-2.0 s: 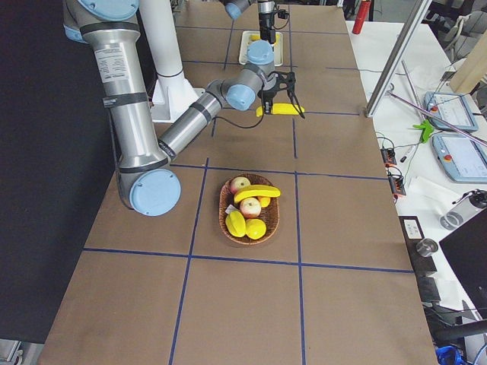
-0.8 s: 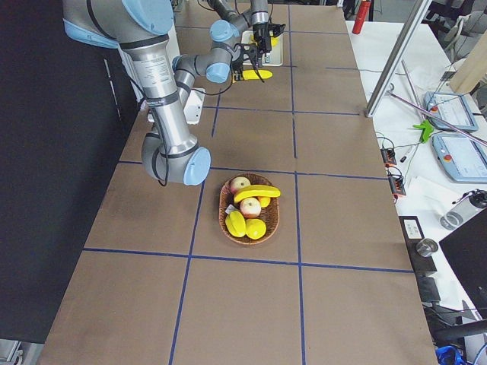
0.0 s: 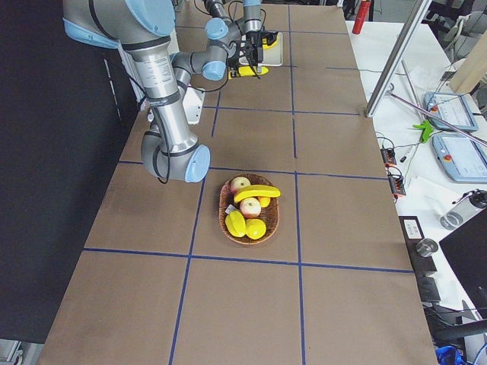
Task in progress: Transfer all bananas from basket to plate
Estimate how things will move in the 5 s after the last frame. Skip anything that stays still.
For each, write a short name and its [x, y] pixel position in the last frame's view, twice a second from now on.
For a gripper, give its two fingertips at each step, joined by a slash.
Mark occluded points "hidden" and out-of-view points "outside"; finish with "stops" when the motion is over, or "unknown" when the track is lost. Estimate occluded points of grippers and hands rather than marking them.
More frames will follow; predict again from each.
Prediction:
yellow banana: [249, 71] [252, 70] [255, 66] [261, 56] [263, 52] stops
robot's left gripper: [256, 76]/[261, 73] [258, 77]/[260, 75] [267, 73]/[270, 73] [275, 59]/[277, 60] [270, 50]/[272, 52] [271, 46]/[272, 49] [270, 42]/[273, 50] [269, 44]/[273, 50] [269, 49]/[274, 55] stops
robot's right gripper: [239, 70]/[239, 76] [238, 64]/[238, 78] [238, 59]/[238, 77] [242, 71]/[241, 89] [248, 75]/[247, 93] [250, 79]/[249, 97] [250, 94]/[249, 112] [241, 121]/[242, 138] [245, 157]/[247, 174] [246, 180]/[248, 196] [246, 186]/[247, 201]

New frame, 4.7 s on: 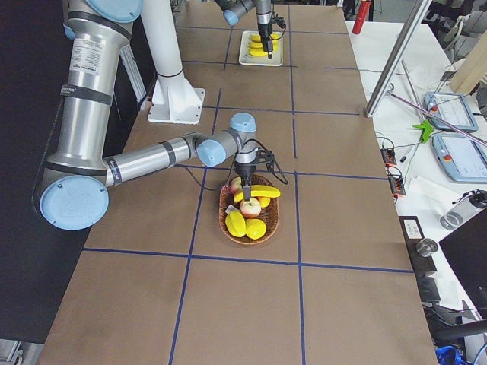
yellow banana: [257, 192] [257, 192] [257, 192] [258, 188] [259, 184] [268, 148] [277, 110] [268, 99] [260, 87] [254, 79] [253, 77]
robot's left gripper: [268, 52]/[272, 58] [268, 52]/[272, 58] [268, 53]/[272, 59] [268, 53]/[272, 59] [268, 53]/[272, 59] [268, 54]/[272, 59] [264, 61]/[270, 62] [263, 62]/[270, 58] [262, 69]/[270, 65] [257, 74]/[264, 71] [254, 80]/[260, 78]
robot's right gripper: [246, 184]/[248, 200] [246, 188]/[247, 201] [245, 189]/[247, 202] [246, 192]/[247, 200] [247, 180]/[248, 188] [254, 147]/[255, 155] [265, 104]/[265, 111] [251, 84]/[251, 91] [245, 79]/[246, 87] [242, 77]/[242, 85] [240, 74]/[241, 81]

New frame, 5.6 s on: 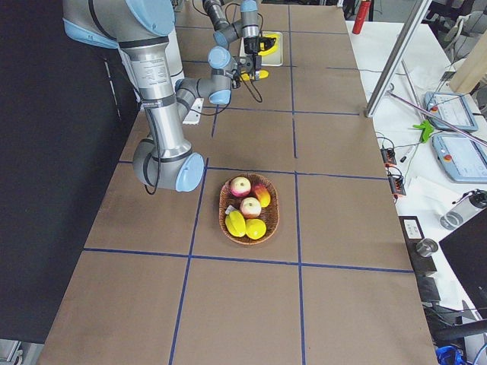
yellow banana: [251, 75] [257, 66] [262, 57] [265, 52] [263, 55] stops
robot's left gripper: [257, 82]/[259, 81] [266, 76]/[268, 75] [278, 57]/[280, 58] [272, 54]/[274, 56] [268, 57]/[270, 60] [268, 56]/[269, 58] [266, 49]/[268, 56] [270, 38]/[272, 43] [273, 18]/[272, 24] outside/[270, 5] outside
robot's right gripper: [239, 71]/[240, 83] [238, 63]/[239, 81] [236, 62]/[238, 82] [241, 67]/[242, 87] [243, 69]/[244, 88] [244, 69]/[245, 88] [247, 72]/[248, 92] [266, 98]/[268, 118] [283, 157]/[289, 177] [276, 206]/[282, 232] [269, 224]/[273, 250]

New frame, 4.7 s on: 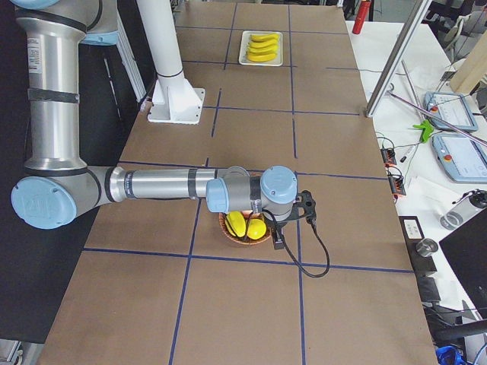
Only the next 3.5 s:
robot's right gripper: [272, 215]/[277, 242] [268, 227]/[271, 254] [268, 230]/[270, 257] [265, 238]/[266, 265] [268, 236]/[268, 264] [272, 228]/[271, 256] stops

